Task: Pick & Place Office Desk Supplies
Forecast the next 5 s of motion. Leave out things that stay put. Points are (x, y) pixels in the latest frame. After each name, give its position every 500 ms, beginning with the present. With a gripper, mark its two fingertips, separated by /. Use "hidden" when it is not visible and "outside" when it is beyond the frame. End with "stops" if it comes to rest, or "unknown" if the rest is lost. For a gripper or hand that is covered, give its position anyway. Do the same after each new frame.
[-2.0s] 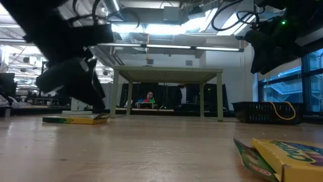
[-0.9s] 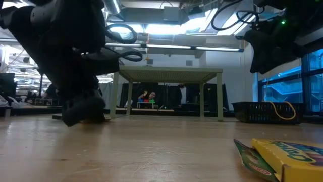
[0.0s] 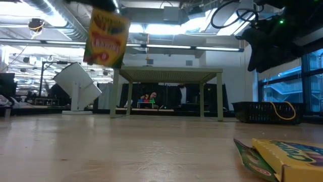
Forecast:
robot's left gripper: (115, 10)/(115, 10) outside outside outside outside outside outside (47, 18)/(44, 16) (52, 20)/(49, 19) stops
robot's right gripper: (249, 66)/(259, 67) (248, 65)/(258, 67) (248, 65)/(257, 67) (246, 75)/(255, 75) (246, 77)/(256, 76) (247, 77)/(256, 76) (224, 62)/(231, 69) (264, 1)/(250, 35) (317, 31)/(270, 63) (250, 57)/(225, 77) (229, 88)/(209, 102)

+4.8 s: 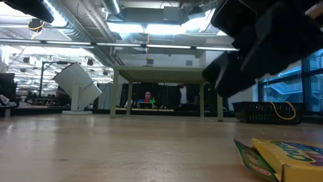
yellow Crayola crayon box: (287, 160) (287, 160) (287, 160) (287, 160) (285, 161) (259, 144) (217, 114) (196, 97) (174, 81) (161, 71) (161, 71)
robot's left gripper: (52, 20)/(49, 19) (49, 22)/(47, 20) (48, 24)/(46, 23) (48, 26)/(45, 24) (48, 26)/(45, 24) (48, 26)/(45, 24) (53, 15)/(47, 11) (93, 25)/(92, 15) (122, 41)/(123, 32) (145, 46)/(148, 40) (154, 44)/(154, 43)
robot's right gripper: (243, 65)/(219, 83) (248, 105)/(219, 120) (252, 121)/(224, 131) (253, 123)/(229, 132) (238, 128)/(234, 129) (209, 106)/(209, 106) (170, 56)/(170, 56) (166, 50)/(166, 50) (167, 26)/(167, 26) stops

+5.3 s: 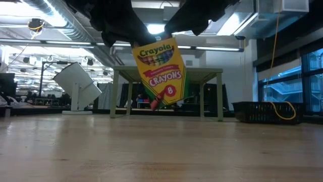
robot's left gripper: (154, 44)/(154, 44) (153, 30)/(153, 30) outside outside outside outside outside (52, 32)/(51, 31) (77, 16)/(77, 15) (79, 6)/(79, 4) (78, 17)/(78, 16)
robot's right gripper: (167, 23)/(166, 24) outside/(188, 13) outside outside outside outside outside outside outside outside outside/(224, 7)

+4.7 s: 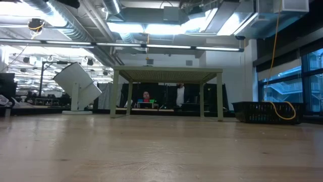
black plastic basket: (269, 112) (269, 112) (269, 112) (269, 112) (269, 112) (269, 112) (268, 112) (268, 112) (268, 112) (261, 111) (246, 99)
robot's left gripper: (79, 7)/(79, 6) (80, 18)/(79, 17) (79, 7)/(78, 5) outside outside outside outside outside stops
robot's right gripper: outside (233, 5)/(227, 18) (246, 11)/(238, 24) outside/(234, 3) outside/(228, 6) (232, 16)/(229, 28) (255, 69)/(257, 76) (240, 87)/(253, 93) (235, 101)/(245, 104) (243, 104)/(245, 104) (264, 104)/(265, 105)

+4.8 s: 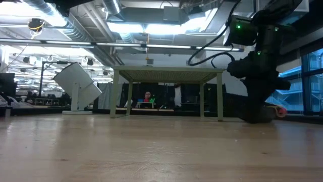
black plastic basket: (248, 108) (243, 83) (237, 58) (228, 46) (212, 52) (204, 57) (204, 59) stops
robot's left gripper: outside outside outside outside (94, 0)/outside (94, 4)/outside (94, 4)/outside (94, 4)/outside (91, 6)/(88, 1) (88, 2)/outside outside
robot's right gripper: (253, 106)/(255, 107) (263, 81)/(263, 81) (280, 49)/(280, 49) (247, 31)/(246, 32) (228, 45)/(228, 45) (220, 51)/(220, 51) (216, 51)/(214, 50) (214, 33)/(214, 33) outside outside outside

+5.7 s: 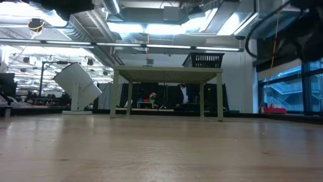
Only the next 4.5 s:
small black item: hidden hidden hidden (296, 86) (254, 48) (212, 34) (200, 49) hidden hidden hidden
robot's left gripper: (94, 7)/(92, 2) (94, 8)/(93, 5) (94, 9)/(93, 5) (94, 9)/(93, 5) (95, 8)/(93, 5) (94, 8)/(93, 5) (94, 9)/(92, 5) (94, 9)/(92, 5) (93, 13)/(91, 10) (93, 13)/(91, 10)
robot's right gripper: outside outside outside outside (241, 35)/(241, 35) (205, 27)/(205, 27) (195, 48)/(196, 49) (189, 43)/(197, 48) outside/(210, 13) outside

